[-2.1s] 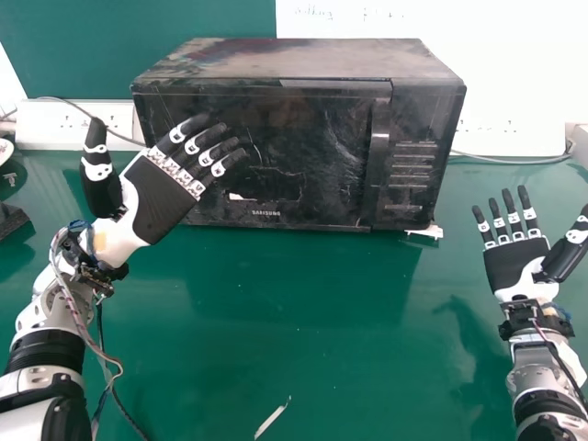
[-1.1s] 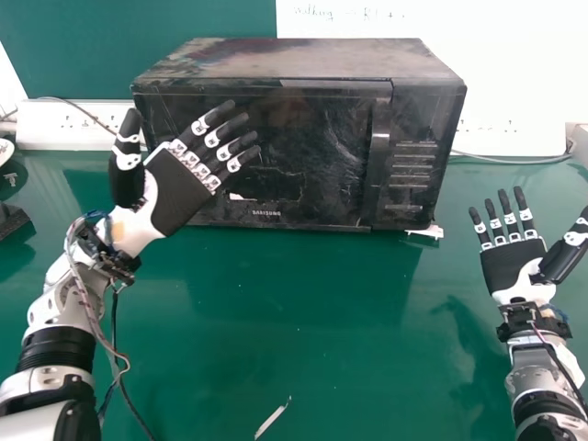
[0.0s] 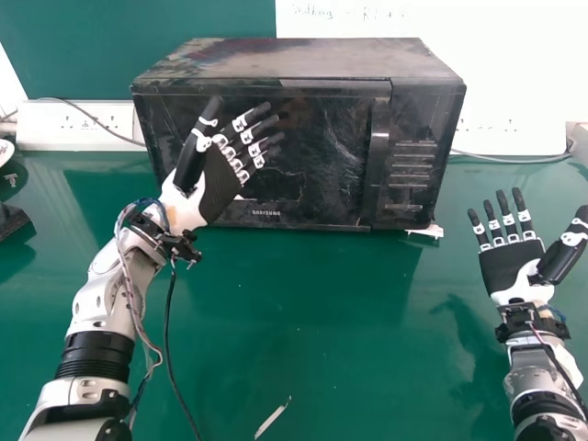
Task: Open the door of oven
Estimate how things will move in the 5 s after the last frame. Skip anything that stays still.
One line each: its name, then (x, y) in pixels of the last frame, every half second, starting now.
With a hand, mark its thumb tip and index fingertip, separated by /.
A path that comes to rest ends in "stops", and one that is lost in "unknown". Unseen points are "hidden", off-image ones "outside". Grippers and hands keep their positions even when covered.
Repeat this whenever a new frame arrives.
left robot hand: (218, 98)/(268, 106) (246, 107)/(279, 117) (274, 110)/(300, 124) (296, 117)/(315, 133) (317, 125)/(330, 142) (338, 133)/(344, 152) (353, 130)/(356, 151) (366, 130)/(365, 150) (376, 128)/(375, 149) (385, 131)/(382, 152) (389, 131)/(386, 153)
right robot hand: (585, 207)/(515, 189) (582, 207)/(514, 188) (580, 207)/(514, 189) (579, 207)/(514, 189) (579, 207)/(513, 189) (578, 207)/(513, 189) (574, 207)/(512, 189) stops

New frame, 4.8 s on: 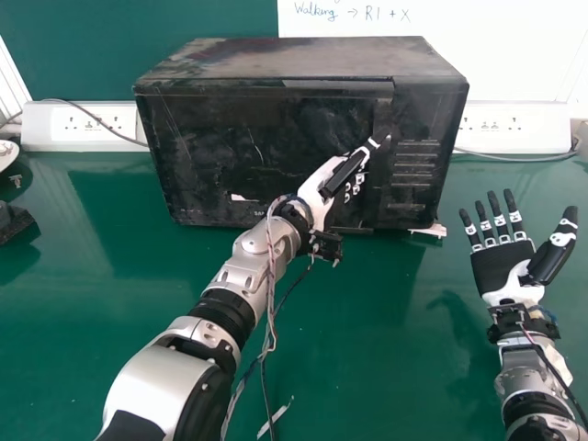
black microwave oven door: (268, 156) (273, 158) (276, 160) (284, 161) (283, 163) (282, 165) (280, 168) (278, 171) (275, 175) (272, 180) (267, 186)
left robot hand: (387, 130)/(384, 152) (392, 132)/(389, 154) (403, 129)/(395, 161) (403, 130)/(406, 163) (399, 132)/(407, 165) (393, 135)/(408, 167) (383, 139)/(408, 171) (371, 147)/(408, 179) (357, 156)/(405, 187) (338, 165)/(396, 195) (313, 175)/(382, 205)

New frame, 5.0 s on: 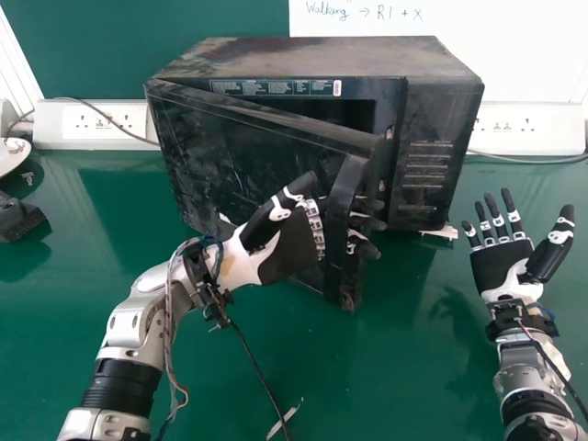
black microwave oven door: (267, 186) (264, 190) (260, 193) (256, 197) (252, 201) (244, 207) (227, 213) (210, 219) (207, 222) (214, 218) (214, 215)
left robot hand: (313, 175)/(382, 205) (293, 186)/(368, 213) (270, 196)/(355, 219) (257, 209)/(346, 230) (241, 219)/(338, 247) (210, 228)/(318, 265) (173, 255)/(289, 285) (136, 282)/(260, 304) (134, 306)/(257, 312) (165, 308)/(280, 296) (148, 300)/(270, 275)

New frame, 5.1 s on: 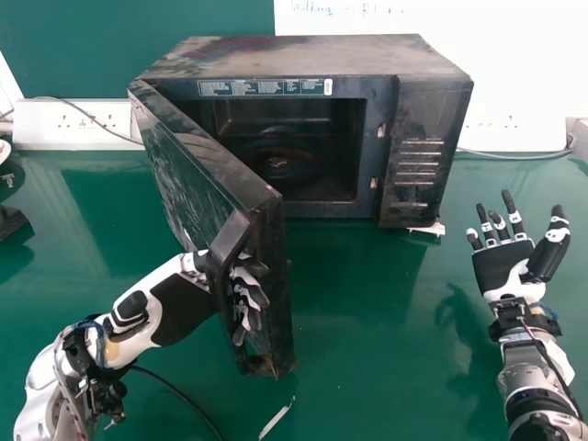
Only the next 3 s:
black microwave oven door: (213, 215) (191, 221) (152, 235) (110, 245) (74, 249) (44, 245) (27, 238)
left robot hand: (142, 298)/(266, 270) (93, 302)/(223, 279) (29, 314)/(139, 300) outside outside outside outside
right robot hand: (558, 207)/(505, 191) (544, 211)/(506, 198) (539, 213)/(507, 201) (541, 213)/(508, 203) (543, 212)/(509, 206) (574, 210)/(508, 200) (579, 209)/(511, 200)

